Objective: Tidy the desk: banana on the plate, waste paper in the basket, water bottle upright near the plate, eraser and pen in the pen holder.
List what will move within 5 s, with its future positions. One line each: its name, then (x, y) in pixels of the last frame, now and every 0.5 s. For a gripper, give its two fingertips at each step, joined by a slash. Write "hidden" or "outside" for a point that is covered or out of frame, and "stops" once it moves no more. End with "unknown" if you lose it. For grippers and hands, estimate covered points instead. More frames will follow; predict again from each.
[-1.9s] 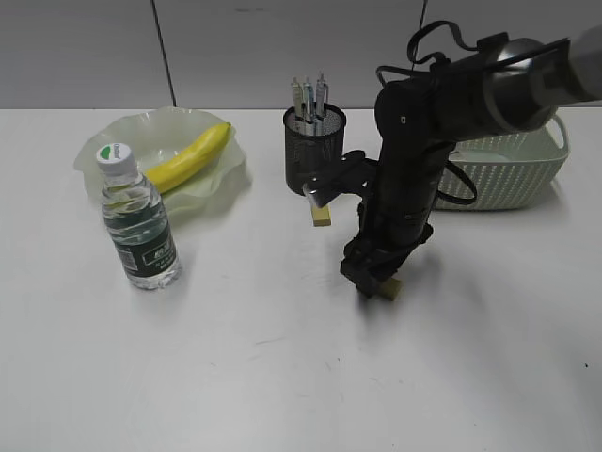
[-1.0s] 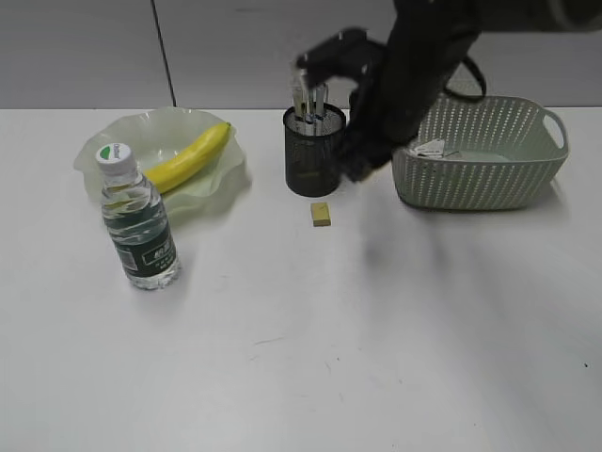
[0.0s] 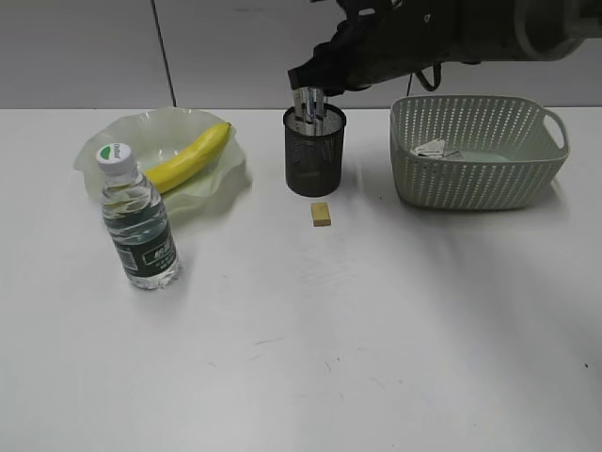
robot's left gripper: outside outside outside outside outside outside outside outside (213, 153)/(243, 160) (330, 168)/(361, 175) (334, 182)/(371, 183)
robot's right gripper: (313, 81)/(328, 77) (310, 107)/(328, 101) (302, 108)/(333, 102) (347, 101)/(383, 91) (478, 165)/(522, 144) outside outside stops

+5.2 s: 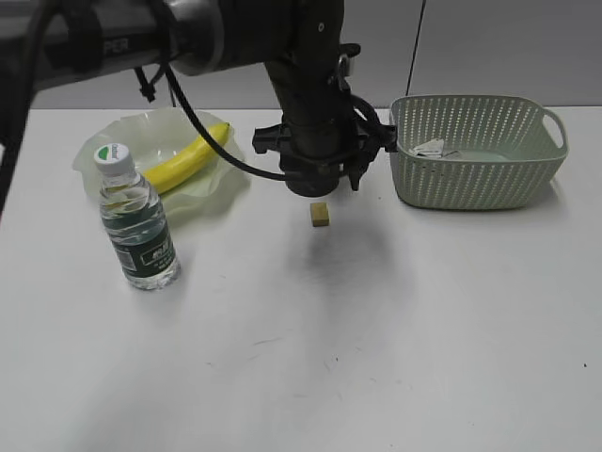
yellow eraser: (321, 214) (321, 214) (319, 213) (320, 200) (321, 152) (318, 94) (312, 92) (309, 105) hidden hidden hidden
robot's left gripper: (319, 184)/(355, 183) (302, 207)/(341, 208) (304, 209)/(339, 211) (310, 207)/(324, 209) (314, 171)/(329, 172) (318, 89)/(335, 89) (304, 99)/(320, 98) (305, 105)/(326, 104) (296, 98)/(322, 97) (270, 21)/(303, 25) outside

